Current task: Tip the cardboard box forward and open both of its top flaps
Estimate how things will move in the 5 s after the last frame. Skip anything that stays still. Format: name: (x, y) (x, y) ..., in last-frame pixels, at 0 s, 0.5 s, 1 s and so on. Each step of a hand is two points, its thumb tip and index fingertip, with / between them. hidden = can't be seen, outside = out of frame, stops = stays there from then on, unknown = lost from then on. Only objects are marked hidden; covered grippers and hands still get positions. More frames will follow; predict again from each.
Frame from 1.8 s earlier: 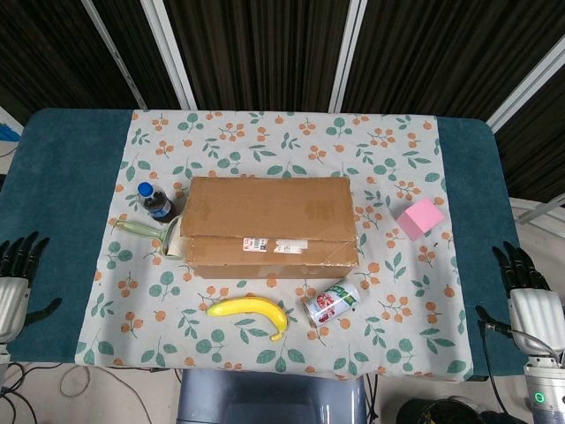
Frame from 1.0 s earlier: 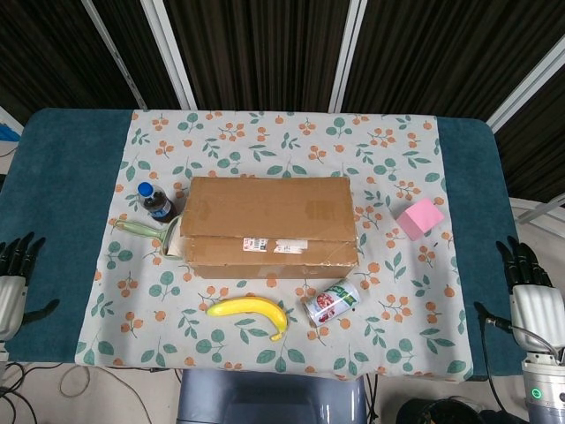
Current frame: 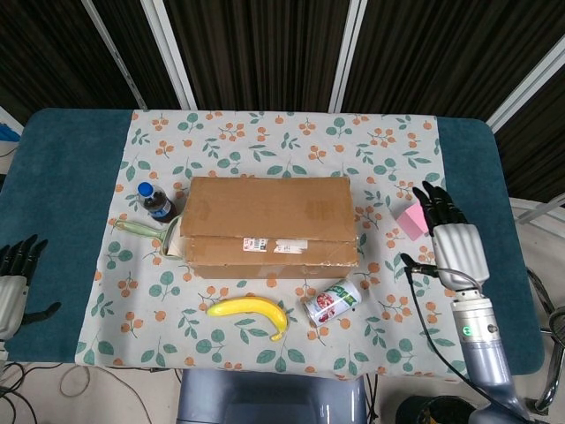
brown cardboard box: (269, 227) (269, 227) (269, 227) (270, 224) (270, 211) (271, 214) (271, 227) stops
left robot hand: (59, 304)/(47, 240) (61, 305)/(48, 240) (62, 304)/(48, 240) (62, 303)/(47, 240) (62, 303)/(46, 239) (62, 303)/(46, 239) (63, 304)/(47, 240) (62, 303)/(46, 240) (66, 300)/(52, 236) (89, 269)/(89, 212) (139, 214)/(160, 175)
right robot hand: (402, 254)/(414, 188) (356, 250)/(361, 184) (334, 238)/(337, 171) (340, 197)/(350, 126) (350, 151)/(365, 78) (355, 130)/(371, 61) (344, 145)/(357, 83) (377, 203)/(385, 142) (429, 254)/(435, 197) (482, 279)/(484, 231) (494, 278)/(488, 234)

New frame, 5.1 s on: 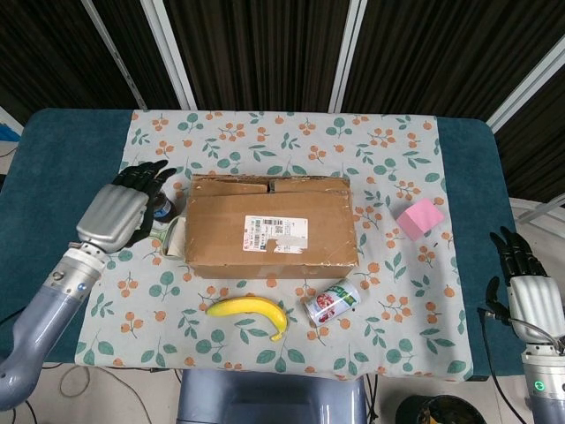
brown cardboard box: (271, 227) (271, 227) (271, 227) (271, 227) (272, 228) (273, 229) (274, 233) (272, 247) (271, 255) stops
left robot hand: (153, 208)/(175, 170) (215, 193)/(237, 166) (224, 203)/(243, 180) (225, 205)/(242, 189) (228, 201)/(245, 189) (236, 214)/(257, 199) (244, 237)/(270, 224) (246, 280)/(278, 263) (246, 290)/(282, 260) (215, 252)/(244, 198) (123, 249)/(126, 187)
right robot hand: (496, 277)/(491, 233) (498, 276)/(493, 232) (498, 277)/(493, 233) (497, 278)/(494, 234) (495, 279)/(492, 235) (493, 279)/(491, 236) (493, 280)/(491, 237) (492, 281)/(490, 237) (486, 283)/(491, 238) (475, 288)/(492, 238) (473, 281)/(492, 227)

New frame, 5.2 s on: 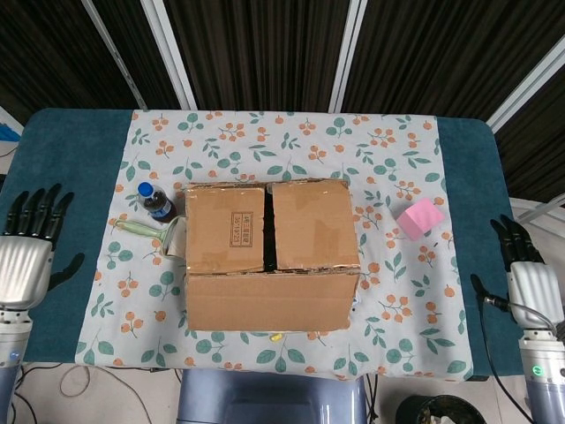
left robot hand: (82, 255)/(72, 193) (68, 259)/(48, 197) (66, 257)/(44, 194) (67, 257)/(44, 193) (69, 257)/(45, 193) (71, 256)/(46, 193) (73, 257)/(49, 193) (75, 258)/(51, 194) (76, 259)/(53, 195) stops
right robot hand: (472, 276)/(492, 221) (422, 226)/(411, 175) (331, 215)/(306, 195) (285, 230)/(258, 213) (274, 244)/(249, 227) (276, 246)/(254, 231) (285, 247)/(264, 234) (288, 248)/(269, 234) (290, 246)/(272, 230) (298, 244)/(279, 227) (314, 237)/(298, 212)

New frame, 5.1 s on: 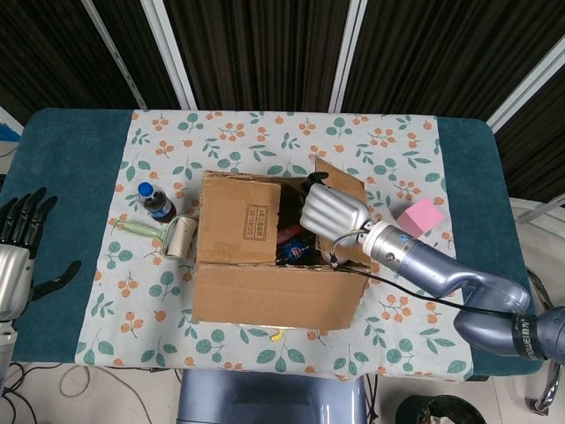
brown cardboard box: (281, 250) (281, 248) (279, 249) (278, 250) (278, 251) (281, 249) (291, 246) stops
left robot hand: (79, 261)/(56, 197) (81, 262)/(58, 198) (81, 263)/(58, 198) (82, 264)/(59, 199) (82, 264)/(59, 200) (82, 265)/(60, 200) (84, 267)/(62, 202) (84, 267)/(63, 203) (84, 265)/(65, 202) (98, 258)/(88, 196) (144, 246)/(164, 194)
right robot hand: (318, 235)/(303, 208) (330, 231)/(315, 203) (331, 236)/(314, 209) (338, 236)/(320, 212) (348, 233)/(329, 210) (362, 228)/(343, 204) (386, 225)/(367, 201) (412, 226)/(393, 203) (435, 223)/(411, 181) (474, 251)/(473, 192) (498, 274)/(517, 217)

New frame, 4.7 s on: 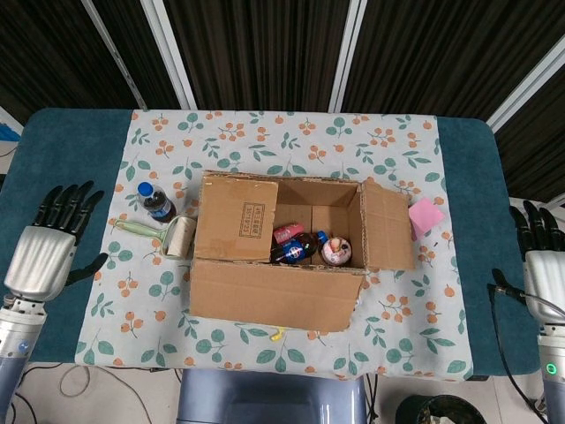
brown cardboard box: (295, 247) (295, 247) (295, 247) (295, 247) (295, 247) (293, 248) (286, 250) (284, 249) (283, 248) (282, 249) (272, 244)
left robot hand: (107, 254)/(102, 192) (169, 240)/(206, 195) (248, 229)/(284, 204) (274, 236)/(303, 217) (280, 242)/(304, 229) (278, 242)/(297, 230) (271, 239)/(293, 224) (263, 233)/(287, 216) (246, 231)/(270, 213) (213, 230)/(237, 211) (164, 224)/(186, 204)
right robot hand: (494, 270)/(511, 208) (501, 276)/(522, 223) (502, 277)/(529, 225) (504, 276)/(533, 225) (504, 276)/(533, 225) stops

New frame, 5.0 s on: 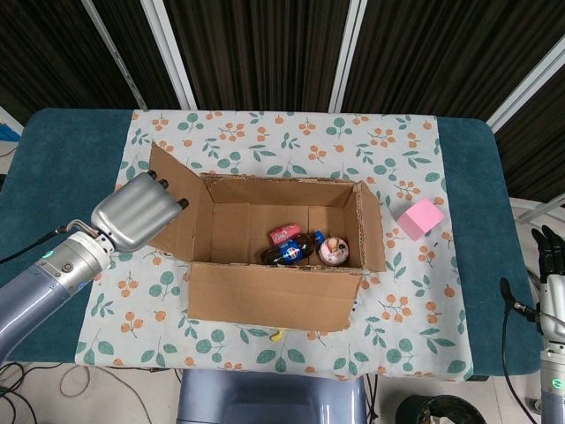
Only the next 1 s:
left robot hand: (164, 224)/(186, 204) (125, 233)/(144, 216) (112, 245)/(122, 194)

